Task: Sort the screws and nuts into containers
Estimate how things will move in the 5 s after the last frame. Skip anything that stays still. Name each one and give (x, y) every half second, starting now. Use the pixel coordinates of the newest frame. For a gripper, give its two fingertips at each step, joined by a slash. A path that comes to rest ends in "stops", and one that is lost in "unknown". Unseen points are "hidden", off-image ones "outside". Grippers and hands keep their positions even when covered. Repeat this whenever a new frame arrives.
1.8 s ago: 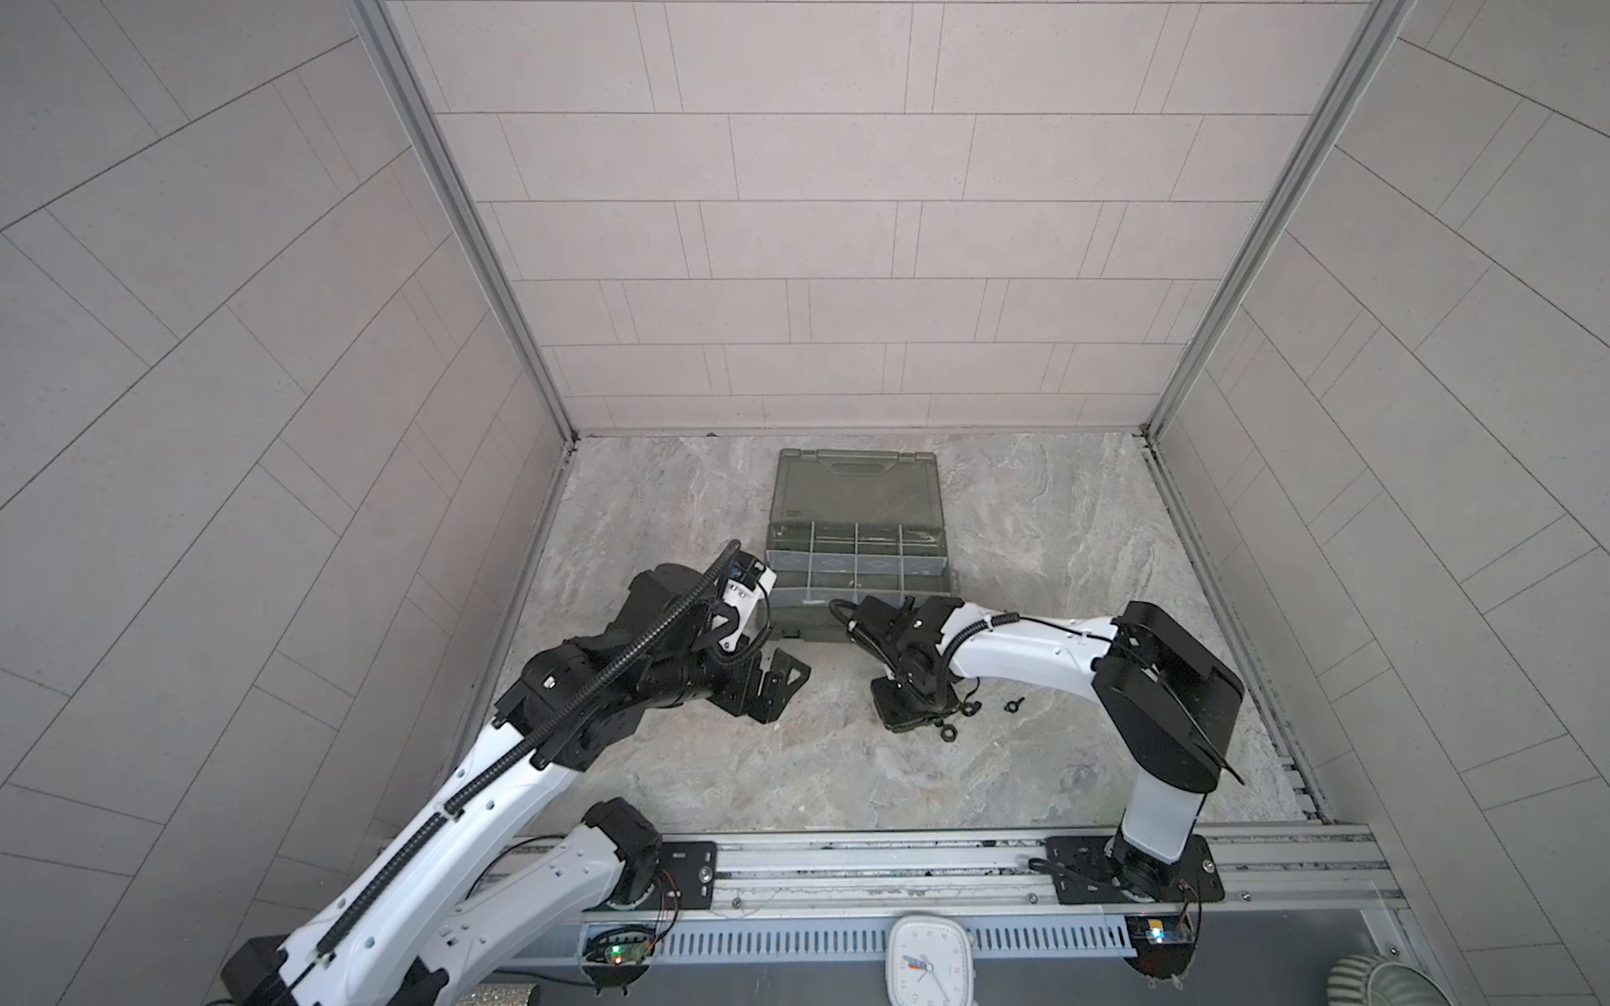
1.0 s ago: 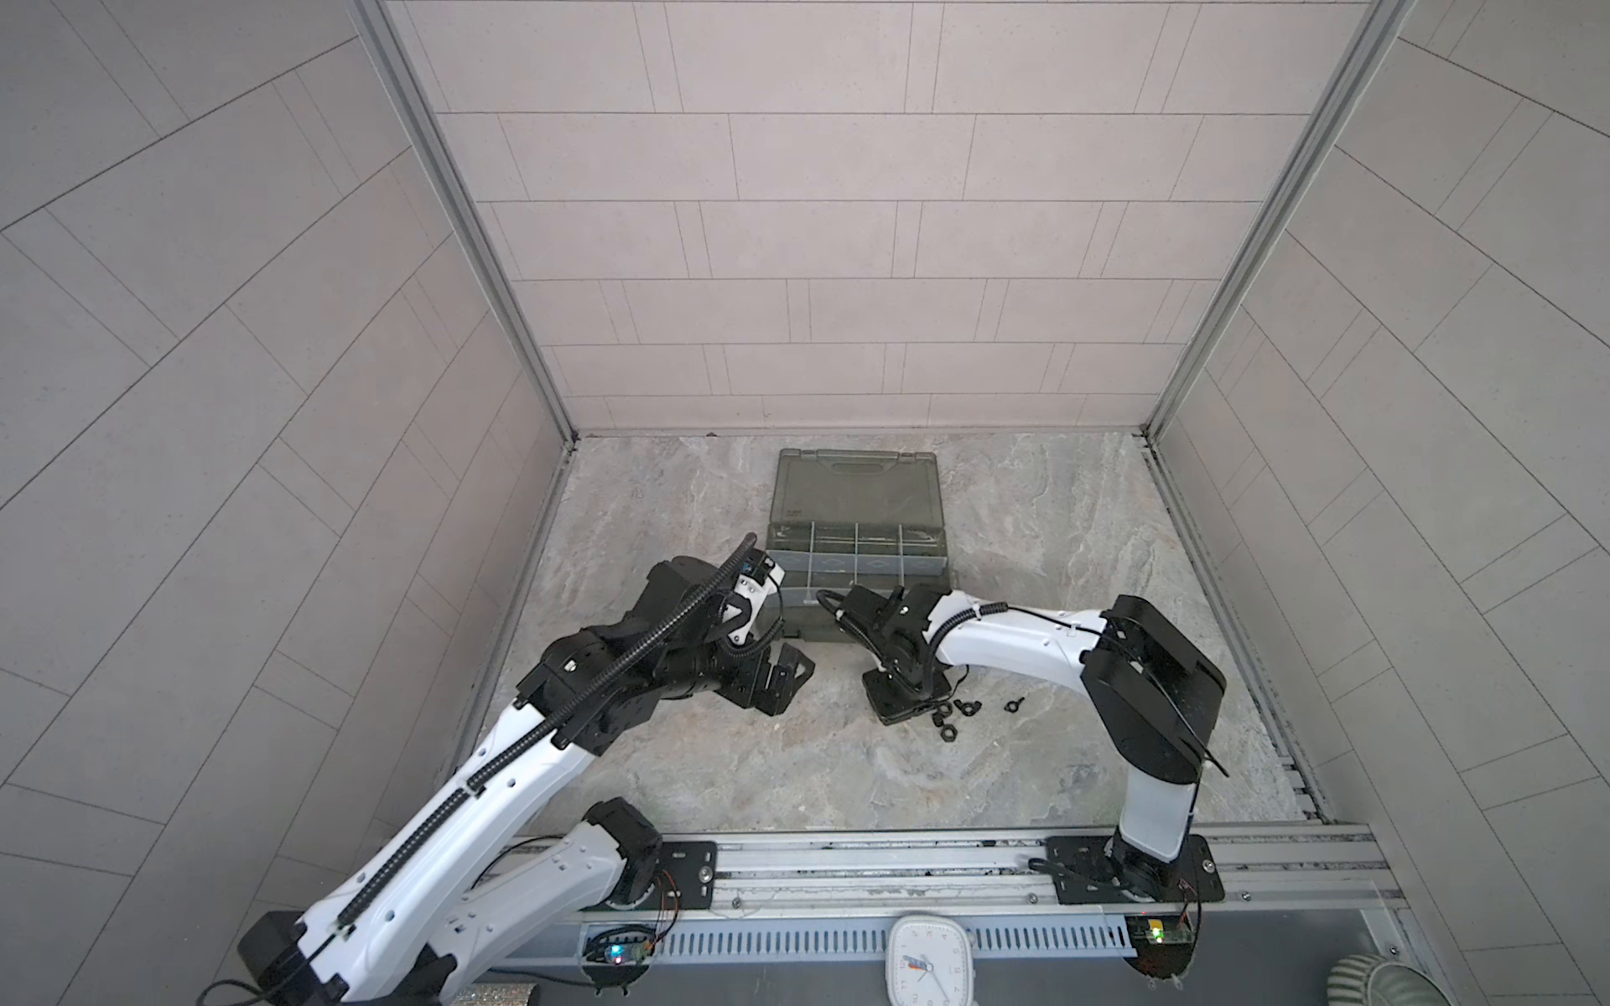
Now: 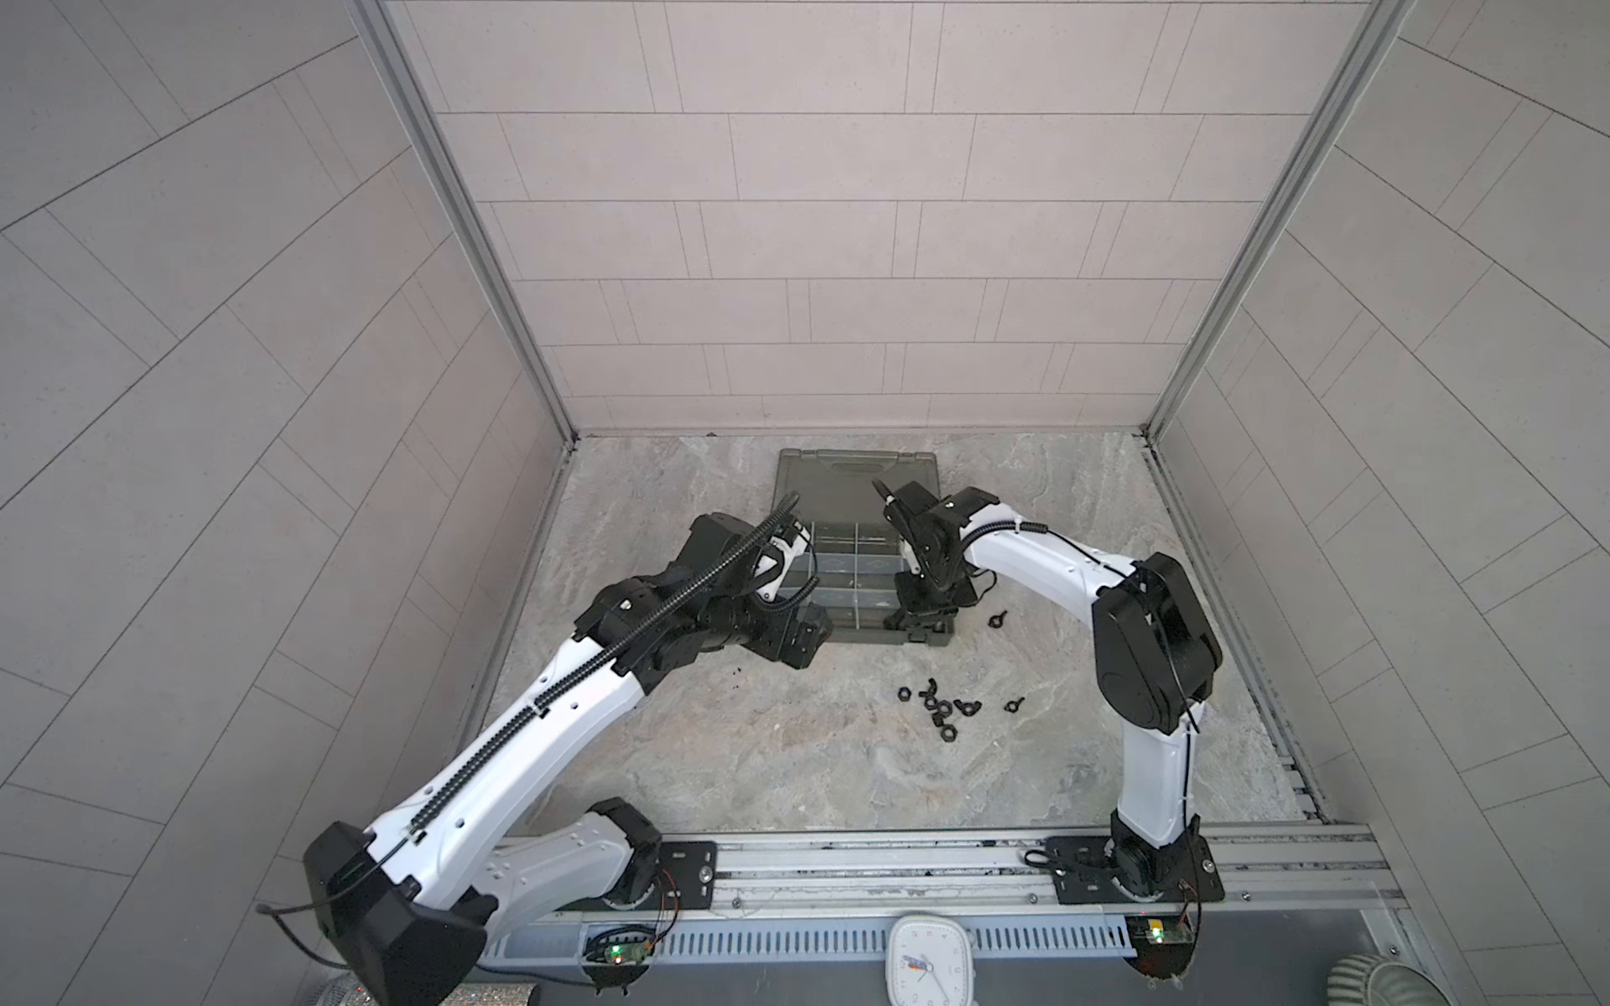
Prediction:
left gripper: (810, 659)/(830, 624) (820, 650)/(839, 616) (829, 640)/(848, 608) (858, 656)/(874, 634) (882, 678)/(897, 655) (895, 697)/(912, 672) (898, 707)/(916, 683) stops
right gripper: (901, 621)/(918, 619) (943, 602)/(950, 580) (978, 599)/(976, 561) (991, 612)/(993, 572) (998, 627)/(1002, 585) (1011, 649)/(1018, 608) (1024, 666)/(1034, 626) stops

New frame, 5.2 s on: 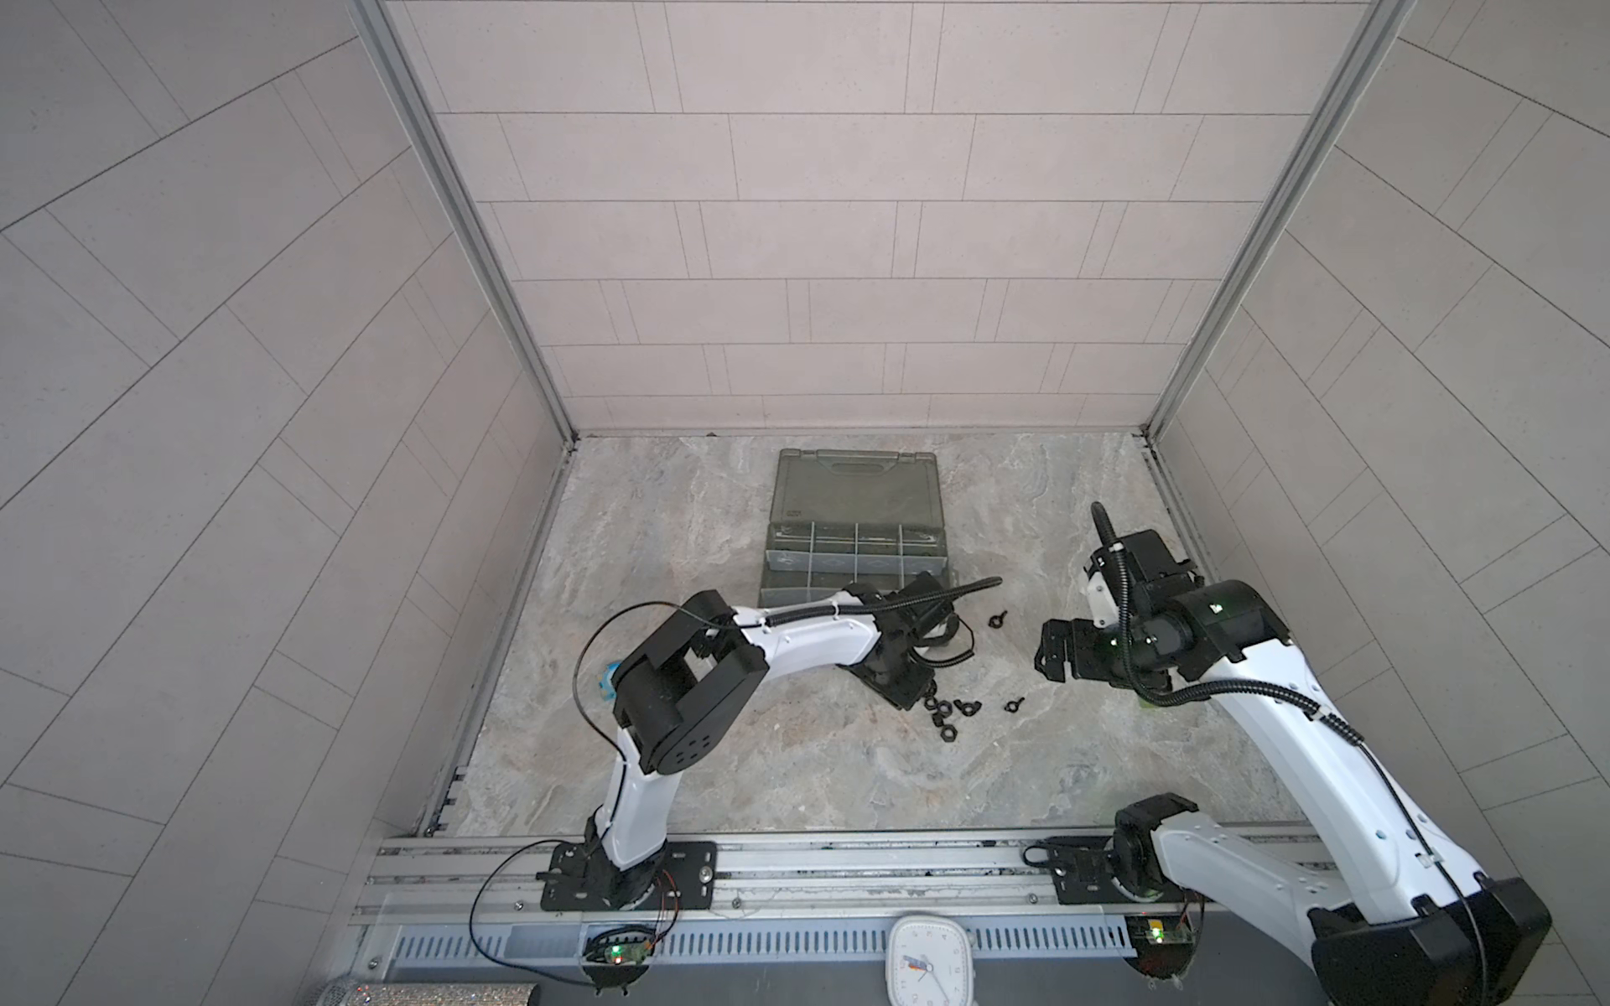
small black hex nut: hidden hidden hidden hidden (800, 641) (747, 709) (747, 709) (747, 709) hidden hidden hidden
left gripper: (901, 702)/(911, 689) (896, 694)/(906, 682) (870, 666)/(881, 655) (795, 599)/(808, 596) (790, 631)/(805, 629) (787, 621)/(802, 619) (739, 686)/(760, 686) (734, 710)/(757, 710) stops
right gripper: (1037, 669)/(1044, 629) (1035, 666)/(1043, 625) (1028, 653)/(1038, 612) (1011, 624)/(1019, 581) (1006, 619)/(1014, 576) (1006, 619)/(1014, 576) (998, 622)/(1006, 579) (988, 634)/(996, 591) (939, 699)/(929, 662) (948, 702)/(938, 664) (948, 704)/(941, 666)

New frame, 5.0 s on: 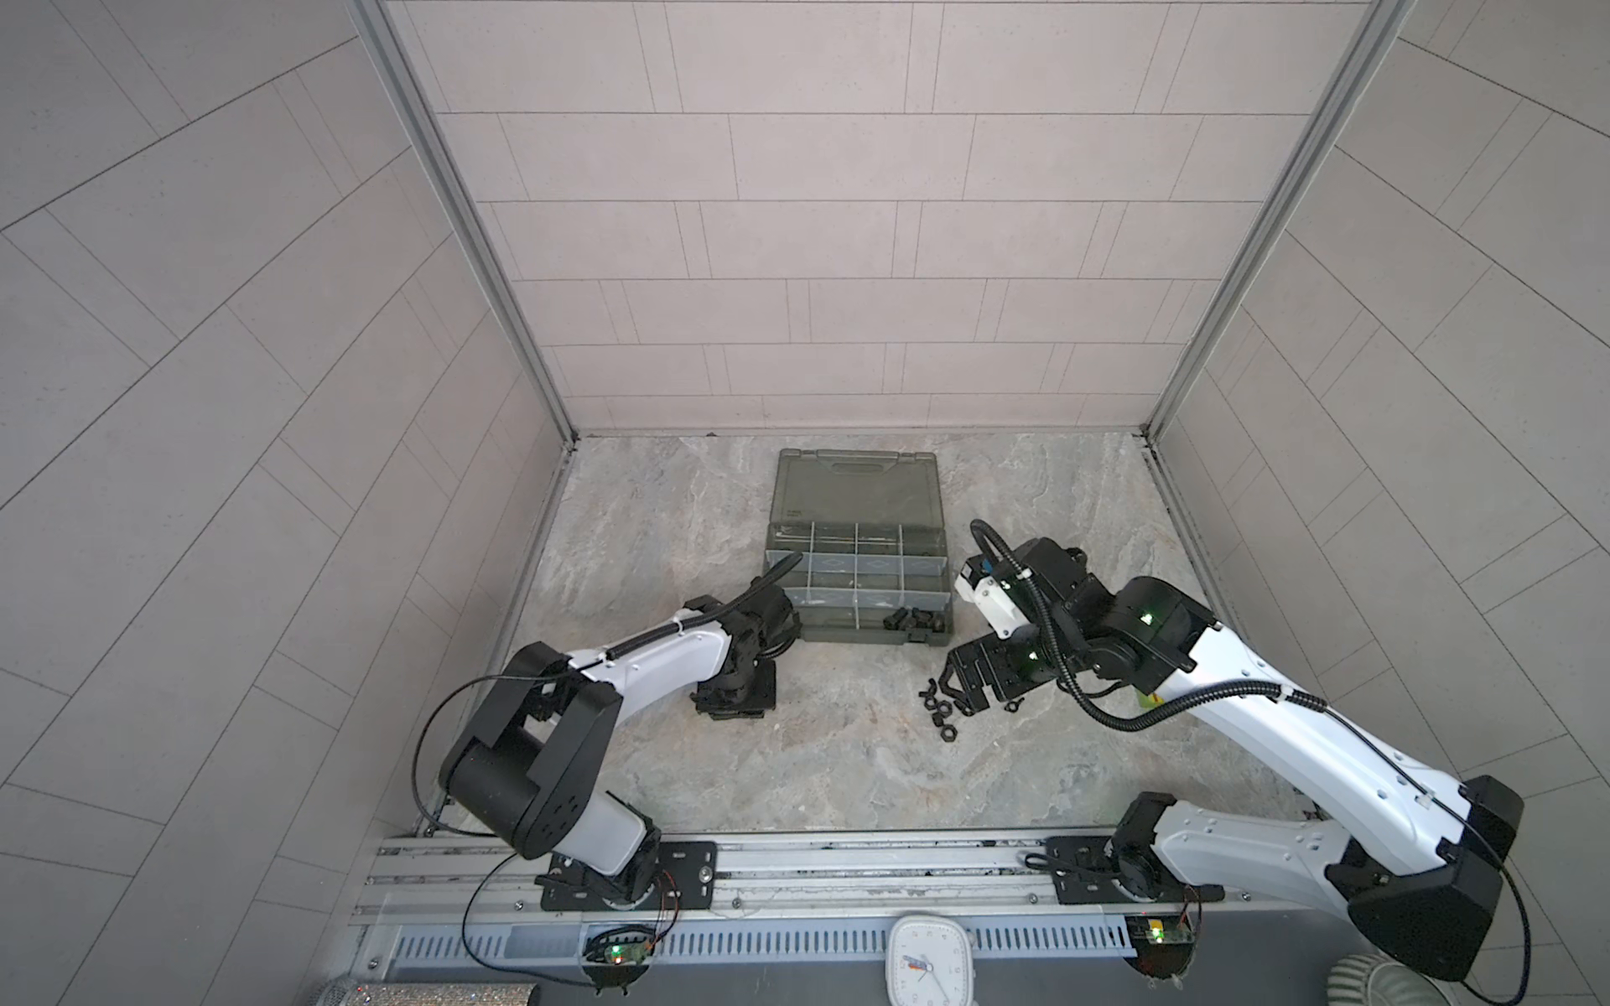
left gripper: (740, 712)/(755, 712) (742, 707)/(757, 707) (760, 649)/(775, 649) (778, 625)/(794, 625) (792, 605)/(813, 605) (830, 626)/(849, 629) (895, 684)/(912, 691) (912, 702)/(929, 709) stops
right gripper: (948, 704)/(941, 666) (948, 704)/(941, 664) (951, 702)/(943, 661) (961, 679)/(957, 640) (969, 661)/(969, 623) (986, 664)/(989, 626) (1019, 685)/(1027, 645) (1038, 702)/(1049, 665) (1050, 714)/(1062, 678) stops

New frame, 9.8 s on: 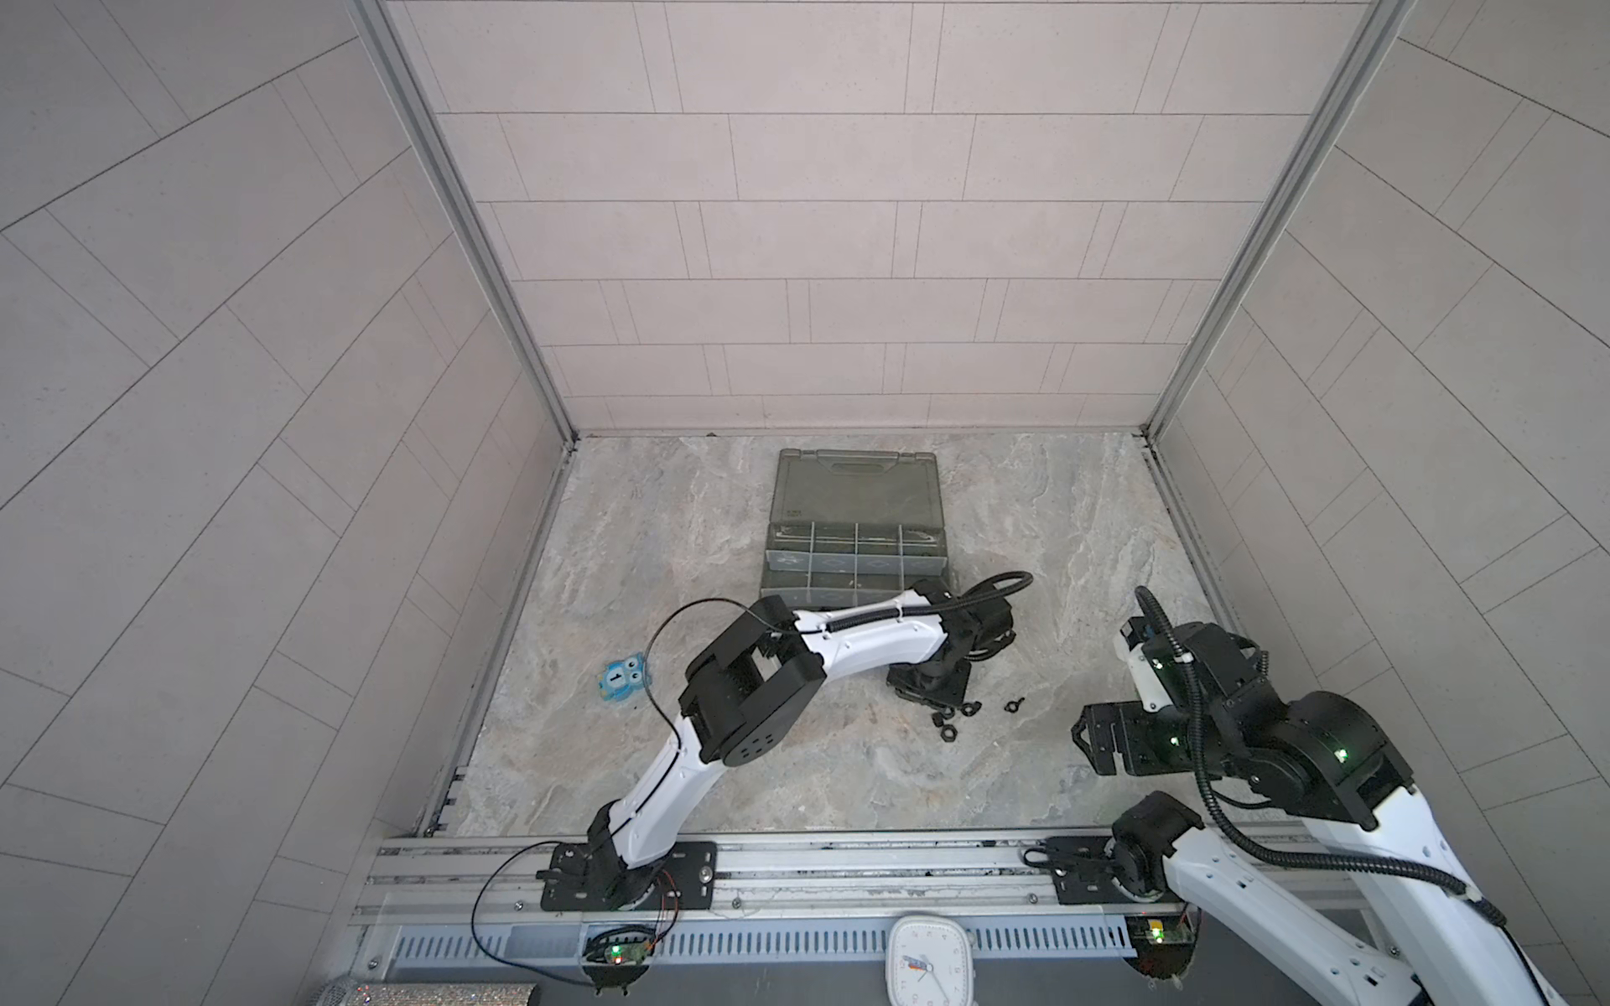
left gripper: (918, 697)/(933, 704) (913, 694)/(928, 702) (860, 644)/(875, 649) (817, 604)/(833, 607) (816, 607)/(834, 609) (816, 610)/(835, 612) (841, 638)/(860, 643) (890, 693)/(907, 701) (913, 714)/(931, 722) (928, 711)/(945, 719) (929, 711)/(948, 718)
right gripper: (1072, 744)/(1084, 709) (1067, 739)/(1077, 704) (1043, 707)/(1053, 671) (1020, 678)/(1030, 640) (1000, 662)/(1012, 623) (980, 646)/(994, 606) (988, 652)/(1004, 613) (1026, 685)/(1044, 647) (1046, 702)/(1065, 666) (1058, 713)/(1078, 680) (1066, 726)/(1086, 693)

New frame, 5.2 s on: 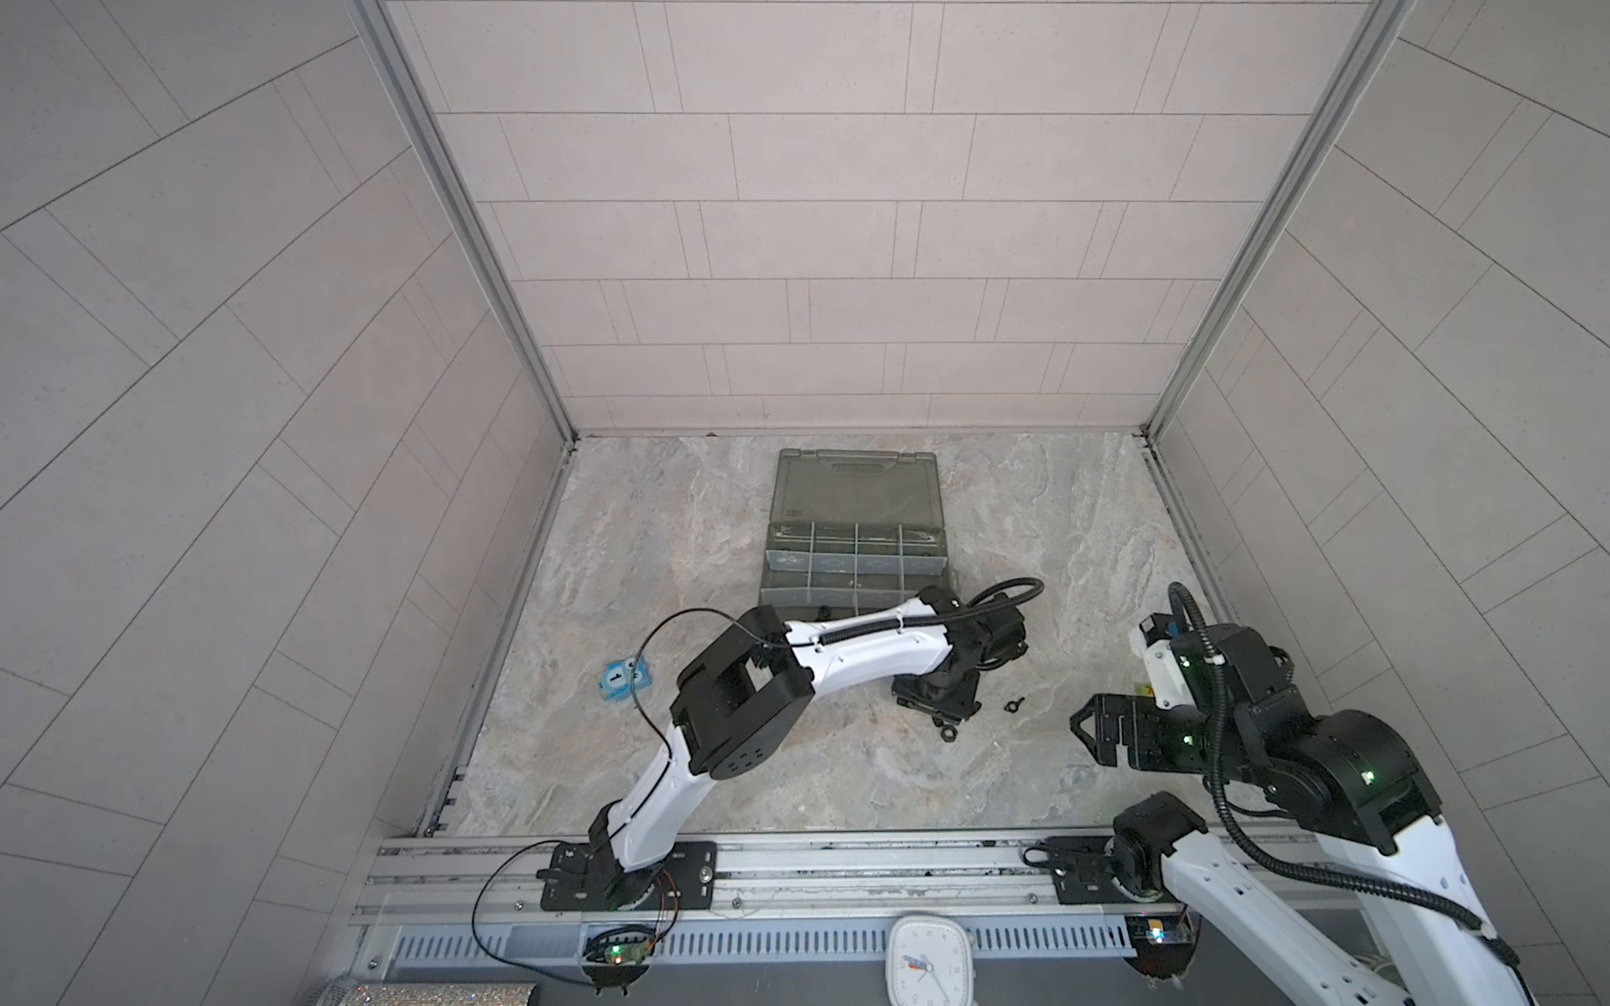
black hex nut: (938, 719) hidden hidden hidden hidden hidden hidden hidden hidden (802, 619) hidden
left gripper: (928, 712)/(948, 719) (927, 717)/(947, 724) (926, 722)/(946, 729) (926, 722)/(943, 729) (928, 722)/(943, 729) (928, 720)/(943, 727) (920, 715)/(935, 723) (862, 650)/(877, 655) (808, 604)/(823, 606) (802, 601)/(825, 604) (878, 661)/(898, 669)
right gripper: (1069, 732)/(1089, 699) (1072, 734)/(1092, 702) (1074, 737)/(1094, 704) (1077, 739)/(1094, 707) (1077, 744)/(1097, 712) (1068, 753)/(1091, 720) (1057, 740)/(1077, 706) (1022, 685)/(1042, 645) (986, 631)/(1001, 591) (984, 626)/(999, 586) (1016, 672)/(1034, 631)

